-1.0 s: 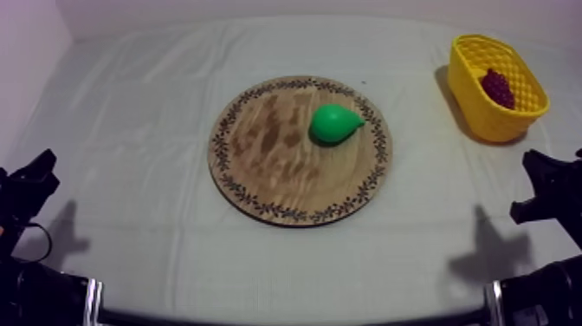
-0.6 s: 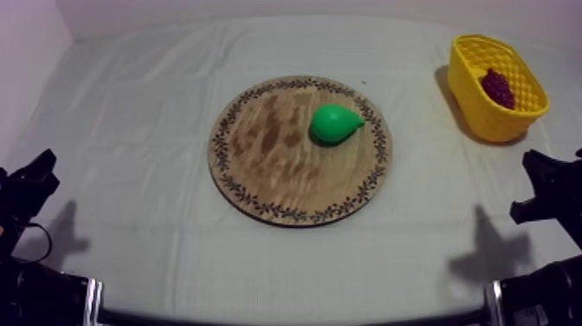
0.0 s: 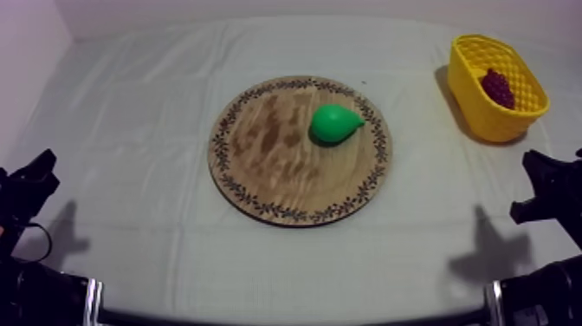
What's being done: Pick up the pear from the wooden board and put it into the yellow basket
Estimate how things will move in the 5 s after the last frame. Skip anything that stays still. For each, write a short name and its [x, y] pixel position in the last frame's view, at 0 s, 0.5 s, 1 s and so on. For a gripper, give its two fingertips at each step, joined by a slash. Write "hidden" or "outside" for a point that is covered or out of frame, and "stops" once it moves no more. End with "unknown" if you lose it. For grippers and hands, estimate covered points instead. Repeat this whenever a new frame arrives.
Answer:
robot's right gripper: [530, 159]/[531, 159] [532, 151]/[533, 151] [536, 89]/[537, 89] outside outside [355, 53]/[355, 52] [354, 82]/[359, 57] [351, 97]/[360, 46] [347, 114]/[356, 64] [334, 143]/[342, 97] [326, 140]/[335, 102]

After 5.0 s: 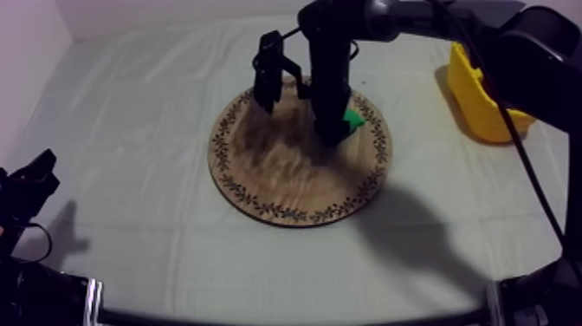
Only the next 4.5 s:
green pear: [336, 123] [343, 102] [384, 15] [496, 2] [517, 52] [508, 70] [500, 89] [493, 104] stops
robot's right gripper: [326, 140]/[335, 102] [332, 117]/[341, 86] [371, 28]/outside outside [498, 51]/[530, 47] [490, 75]/[528, 72] [517, 55]/[553, 51] [522, 95]/[558, 83] [519, 163]/[539, 152] [527, 161]/[528, 161]

